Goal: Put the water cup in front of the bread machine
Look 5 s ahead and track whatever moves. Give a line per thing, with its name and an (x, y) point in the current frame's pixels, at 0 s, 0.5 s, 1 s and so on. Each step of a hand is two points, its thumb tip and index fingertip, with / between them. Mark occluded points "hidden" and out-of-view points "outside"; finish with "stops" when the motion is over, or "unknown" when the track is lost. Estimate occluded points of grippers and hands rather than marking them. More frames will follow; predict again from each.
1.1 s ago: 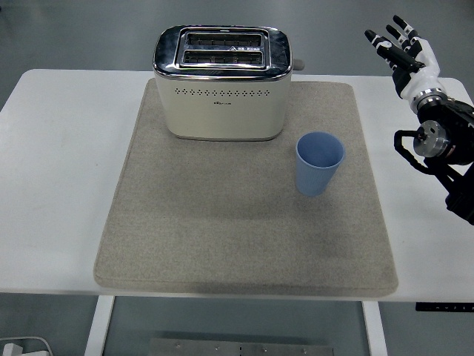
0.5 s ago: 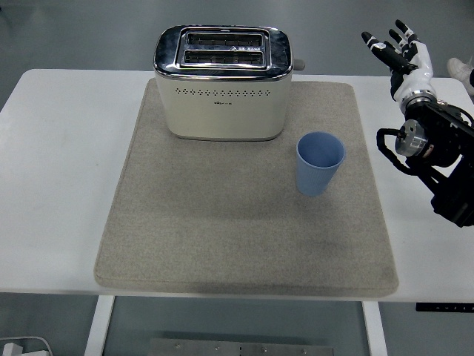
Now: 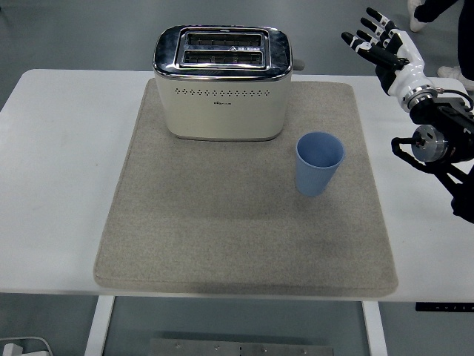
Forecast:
blue plastic cup: (318, 162) (318, 162) (318, 162) (318, 162) (318, 162) (315, 162) (315, 155) (301, 147) (265, 144) (218, 148) (208, 145)
black and white robot hand: (343, 35)/(368, 10) (339, 83)/(352, 38) (353, 138)/(359, 84) (346, 167)/(351, 113) (329, 190)/(334, 137) (307, 187)/(317, 146) (302, 177)/(315, 141) (287, 169)/(301, 134) (251, 166)/(265, 131) (207, 170)/(218, 133) (199, 169)/(209, 129)

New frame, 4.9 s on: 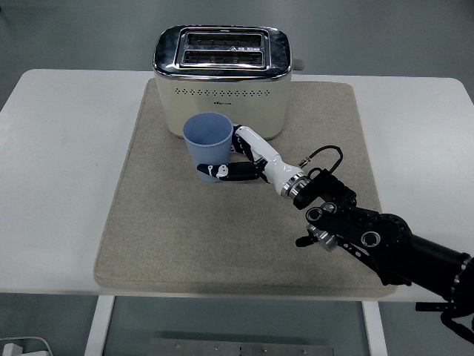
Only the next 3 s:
blue plastic cup: (208, 145) (211, 147) (217, 153) stops
black and white robot hand: (198, 168)/(209, 130) (202, 169)/(210, 125) (207, 168)/(213, 118) (219, 168)/(224, 117) (265, 168)/(270, 118) (332, 136)/(345, 90) (355, 100)/(377, 62)

